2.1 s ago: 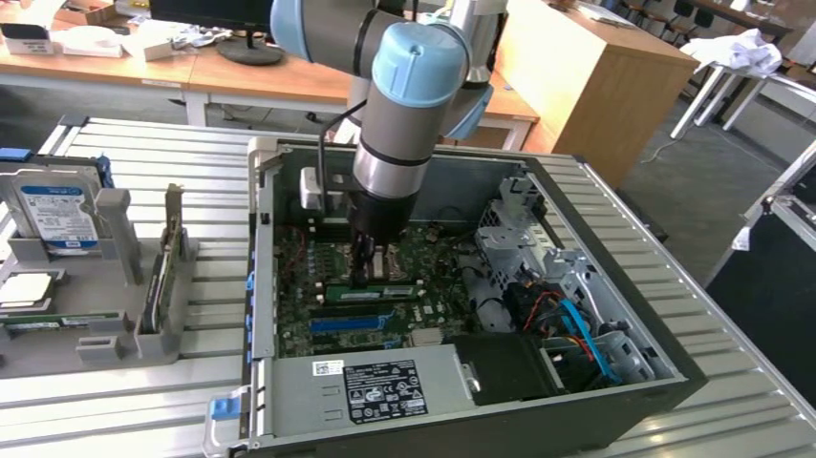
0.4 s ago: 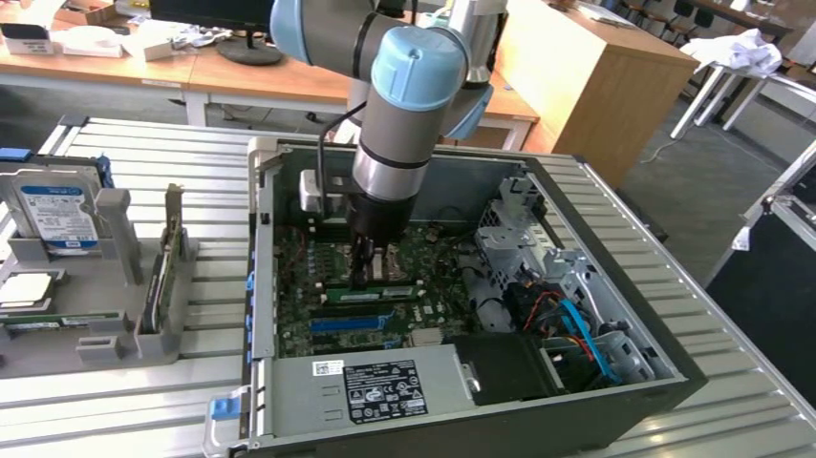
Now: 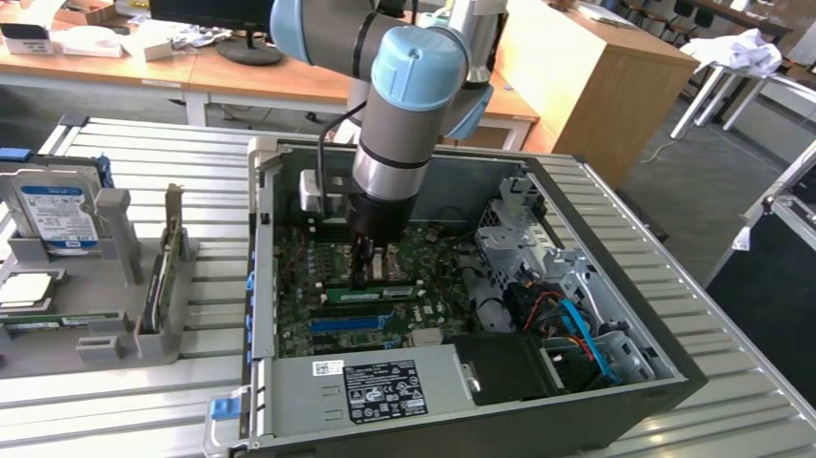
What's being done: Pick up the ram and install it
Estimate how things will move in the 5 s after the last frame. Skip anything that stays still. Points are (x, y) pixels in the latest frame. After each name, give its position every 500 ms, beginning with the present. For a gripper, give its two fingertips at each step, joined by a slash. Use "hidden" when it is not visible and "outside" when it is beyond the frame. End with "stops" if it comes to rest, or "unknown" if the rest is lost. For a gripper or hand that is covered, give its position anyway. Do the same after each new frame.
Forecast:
gripper: (355, 290)/(355, 290) (356, 286)/(356, 287) (357, 282)/(357, 282) (358, 277)/(358, 278) (359, 273)/(359, 273) (360, 267)/(360, 268) (362, 260)/(362, 260) (363, 253)/(364, 253) (365, 245)/(365, 245) (367, 238)/(367, 239) (368, 233)/(368, 233)

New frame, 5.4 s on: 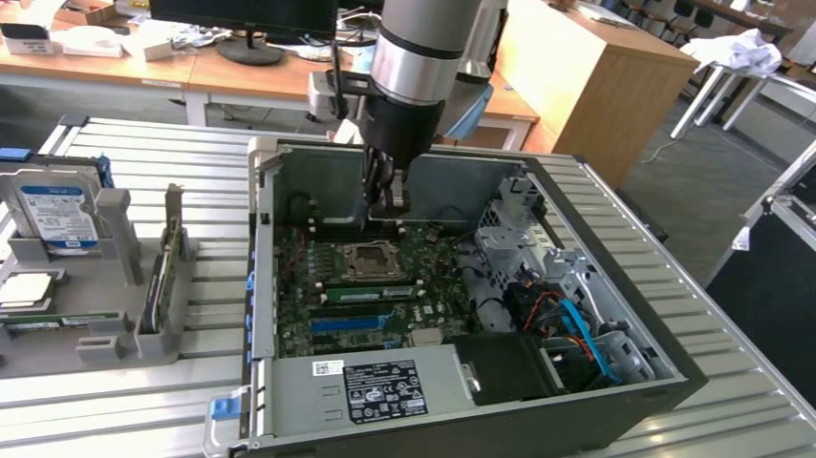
gripper: (368, 229)/(369, 230) (369, 229)/(369, 230) (373, 229)/(373, 230) (381, 230)/(381, 230) (389, 231)/(389, 231) (397, 232)/(397, 232) (404, 232)/(404, 233) stops

